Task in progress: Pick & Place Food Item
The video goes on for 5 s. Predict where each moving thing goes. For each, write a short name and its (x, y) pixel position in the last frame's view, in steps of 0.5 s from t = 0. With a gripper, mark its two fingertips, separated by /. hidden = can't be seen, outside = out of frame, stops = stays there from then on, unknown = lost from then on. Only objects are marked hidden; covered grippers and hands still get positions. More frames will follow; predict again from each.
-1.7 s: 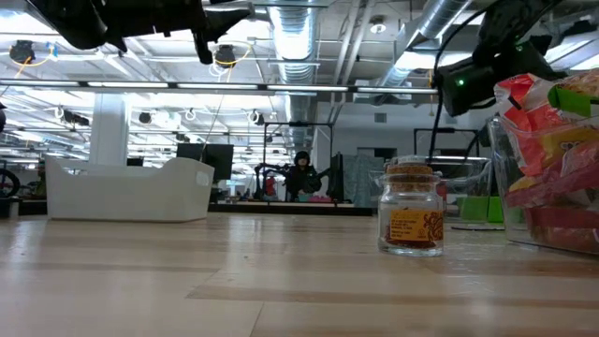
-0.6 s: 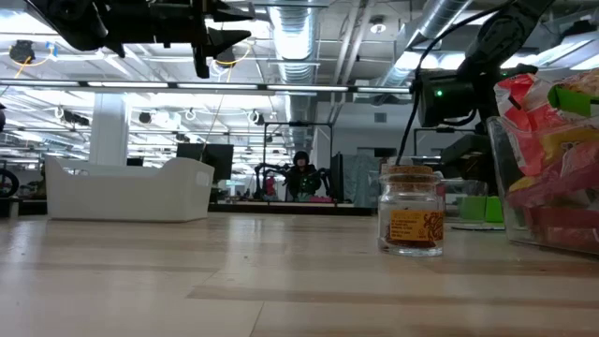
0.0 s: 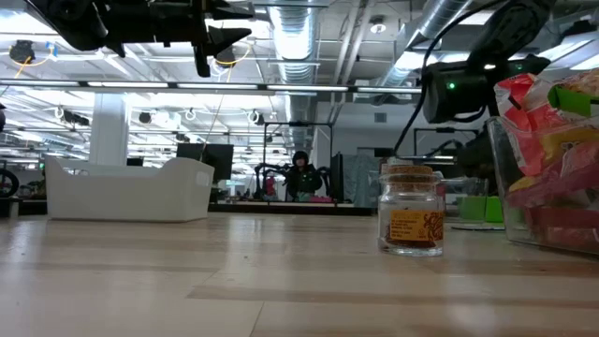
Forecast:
robot's left gripper: (252, 31)/(253, 16) (253, 28)/(254, 13) (253, 27)/(254, 12) (253, 28)/(254, 12) (253, 38)/(254, 24) (252, 40)/(254, 26) (252, 40)/(254, 26) (252, 40)/(254, 26) (252, 41)/(254, 27) (253, 46)/(255, 32) (253, 47)/(255, 34)
robot's right gripper: (543, 233)/(558, 233) (527, 230)/(527, 230) (492, 216)/(492, 216) (510, 214)/(519, 216) (560, 224)/(574, 227) (578, 239)/(595, 242) (578, 243)/(581, 243) (527, 217)/(527, 217) (526, 212)/(526, 212) (497, 228)/(497, 228) (474, 235)/(474, 235)

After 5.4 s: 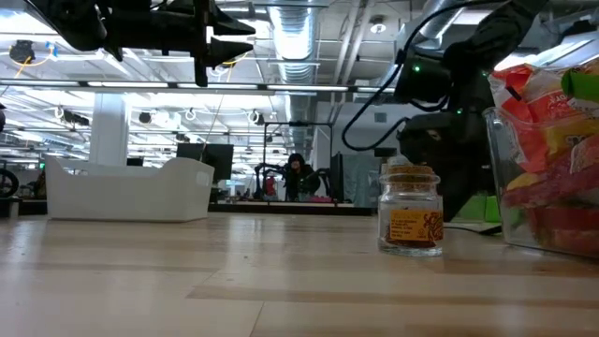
metal spoon: (473, 230) (473, 230) (473, 230) (473, 230) (473, 230) (457, 220) (386, 166) (335, 113) (312, 91) stops
robot's left gripper: (253, 47)/(255, 33) (254, 46)/(256, 32) (254, 45)/(256, 31) (254, 45)/(256, 31) (254, 45)/(256, 30) (254, 45)/(256, 30) (254, 45)/(256, 32) (251, 80)/(254, 66) (258, 83)/(265, 62) (282, 80)/(288, 60) (289, 80)/(293, 61)
robot's right gripper: (440, 221)/(440, 221) (434, 212)/(434, 213) (440, 213)/(446, 218) (447, 220)/(453, 224) (463, 240)/(468, 242) (435, 221)/(435, 221) (368, 165)/(368, 165) (322, 106)/(322, 106) (309, 90)/(309, 90) stops

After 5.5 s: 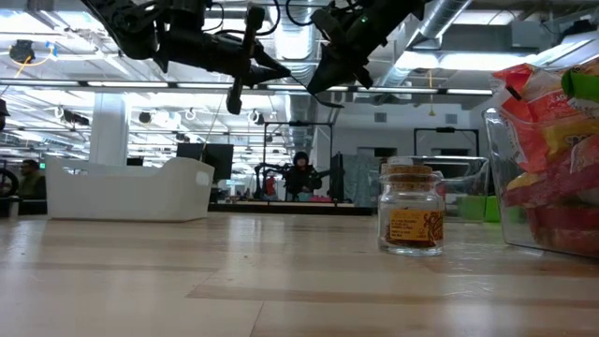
metal spoon: (312, 91) (309, 90) (305, 88) (292, 92) (271, 100) (231, 111) (178, 125) (150, 147) hidden hidden hidden
white plastic basket: (129, 190) (129, 190) (129, 190) (129, 190) (129, 190) (129, 190) (129, 190) (129, 190) (122, 190) (117, 190) (117, 190)
robot's left gripper: (290, 74)/(290, 73) (288, 72)/(288, 72) (288, 70)/(288, 70) (287, 72)/(287, 72) (291, 78)/(291, 78) (240, 60)/(240, 60) (203, 83)/(203, 83) (187, 121)/(187, 121) (174, 156)/(174, 156) (174, 165)/(173, 163) (182, 166)/(182, 165)
robot's right gripper: (310, 91)/(310, 91) (305, 85)/(305, 85) (295, 73)/(302, 81) (301, 77)/(312, 88) (318, 67)/(328, 77) (327, 64)/(337, 73) (330, 64)/(339, 75) stops

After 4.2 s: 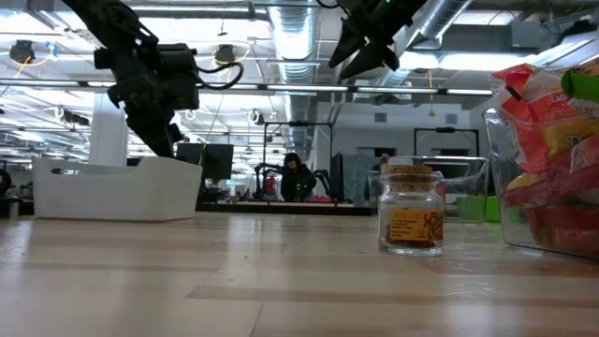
clear bin of snack packets: (557, 170) (557, 170) (557, 170) (557, 170) (557, 170) (557, 170) (559, 170) (562, 170) (564, 170) (592, 172) (591, 172)
white plastic basket: (117, 190) (117, 190) (123, 190) (135, 190) stops
robot's left gripper: (171, 165)/(171, 164) (175, 166)/(173, 163) (189, 178)/(189, 178) (212, 179)/(212, 179) (211, 158)/(211, 158) (233, 49)/(233, 49) (250, 48)/(250, 48) outside outside outside outside
robot's right gripper: (331, 66)/(341, 77) (331, 66)/(341, 77) (331, 67)/(341, 77) (335, 72)/(346, 81) (352, 80)/(362, 89) (383, 56)/(394, 69) (389, 11)/(396, 28) (390, 55)/(390, 55) (461, 152)/(461, 152) (485, 178)/(485, 178) (442, 90)/(442, 90)

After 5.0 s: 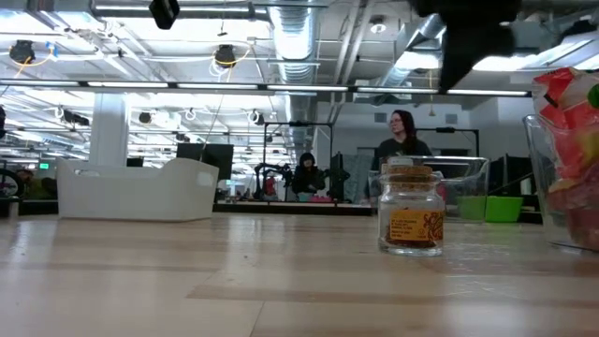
robot's left gripper: outside outside outside outside outside outside (253, 1)/outside (302, 14)/outside (326, 147)/(323, 117) (372, 230)/(398, 226) (396, 244)/(430, 243)
robot's right gripper: (442, 90)/(442, 90) (559, 77)/(559, 77) outside outside outside outside outside outside outside outside outside

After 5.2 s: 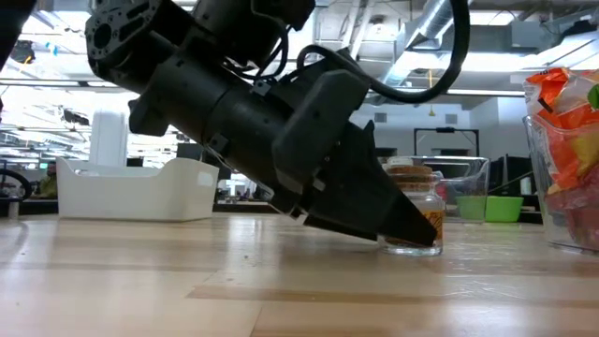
corked glass spice jar: (411, 211) (412, 173) (352, 27) (345, 12) (342, 0) hidden hidden hidden hidden hidden hidden
robot's left gripper: (398, 241)/(428, 240) (408, 209)/(426, 199) (355, 62)/(363, 42) (344, 40)/(351, 20) (340, 7)/outside (338, 3)/outside (338, 4)/outside (338, 4)/outside (339, 3)/outside (310, 47)/(318, 21) (284, 70)/(288, 51)
robot's right gripper: outside outside outside outside outside outside outside outside outside outside outside/(413, 0)

